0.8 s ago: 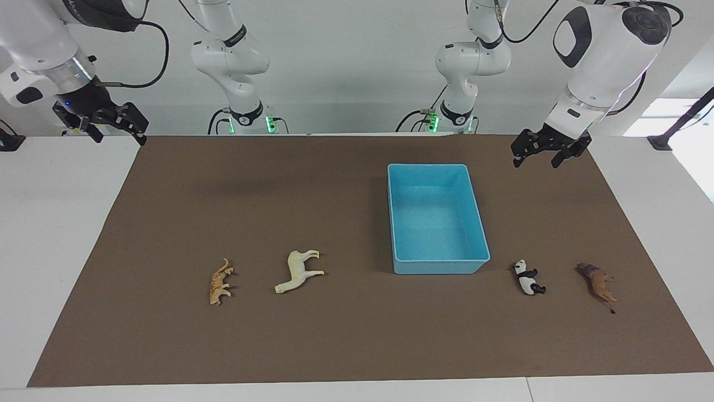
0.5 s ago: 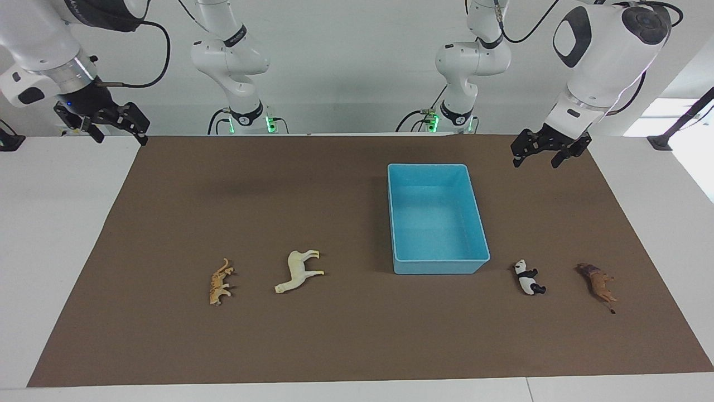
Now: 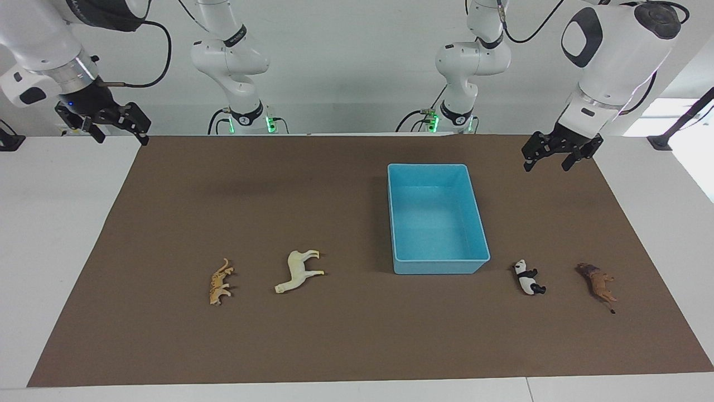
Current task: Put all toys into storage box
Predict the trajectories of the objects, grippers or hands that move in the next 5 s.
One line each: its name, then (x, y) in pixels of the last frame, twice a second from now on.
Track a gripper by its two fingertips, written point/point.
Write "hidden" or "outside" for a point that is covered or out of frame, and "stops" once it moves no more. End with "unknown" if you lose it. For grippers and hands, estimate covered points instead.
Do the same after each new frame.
orange toy tiger: (220, 283) (220, 283) (220, 283) (220, 283) (220, 283) (220, 283) (219, 284) (217, 288) (226, 281) (358, 220) (435, 199)
toy panda: (528, 279) (528, 279) (528, 279) (528, 279) (529, 279) (541, 277) (510, 248) (444, 231) (425, 220) stops
robot's left gripper: (530, 169)/(565, 168) (542, 207)/(579, 205) (537, 272)/(571, 268) (524, 283)/(556, 281) (519, 283)/(546, 281) (528, 284)/(543, 282) (512, 255)/(528, 253) (426, 227)/(445, 226) (506, 239)/(541, 235) (597, 282)/(632, 276) (608, 297)/(642, 292)
robot's right gripper: (105, 140)/(145, 142) (131, 165)/(171, 164) (171, 228)/(208, 224) (188, 267)/(223, 259) (196, 287)/(231, 279) (201, 295)/(235, 287) (203, 292)/(236, 285) (211, 291)/(223, 289) (219, 283)/(232, 281) (345, 223)/(357, 220) (428, 204)/(439, 200)

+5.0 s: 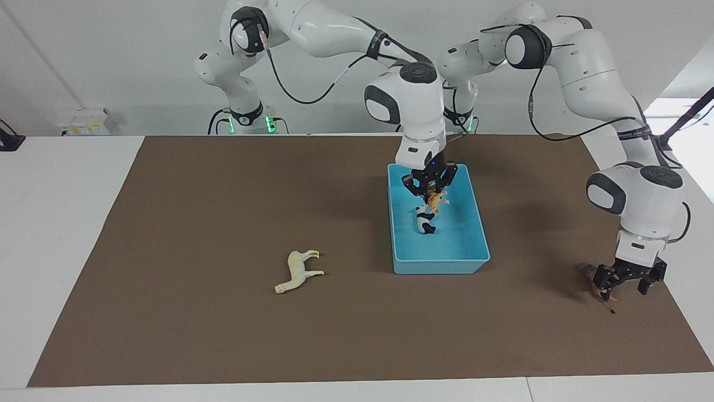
orange toy tiger: (435, 198) (438, 248) stops
cream toy horse: (299, 270) (299, 270) (299, 270) (299, 270) (299, 270) (296, 271) (326, 251) (390, 221) (431, 213) (436, 218) (436, 218)
brown toy lion: (597, 283) (599, 284) (601, 281) (586, 276) (541, 249) (481, 237) (451, 232) stops
robot's left gripper: (609, 297)/(643, 292) (595, 294)/(627, 289) (601, 296)/(612, 295) (585, 296)/(590, 295) (489, 247)/(494, 245) (460, 237)/(483, 229) (485, 203)/(519, 195) (513, 162)/(550, 156) (528, 155)/(565, 152) (518, 155)/(555, 153) (519, 155)/(555, 153)
robot's right gripper: (427, 203)/(438, 199) (405, 202)/(437, 198) (340, 230)/(375, 234) (284, 265)/(318, 267) (276, 269)/(308, 268) (277, 270)/(302, 268) (302, 250)/(319, 249) (406, 208)/(424, 205) (412, 205)/(444, 201) (348, 205)/(387, 204) (218, 239)/(259, 238)

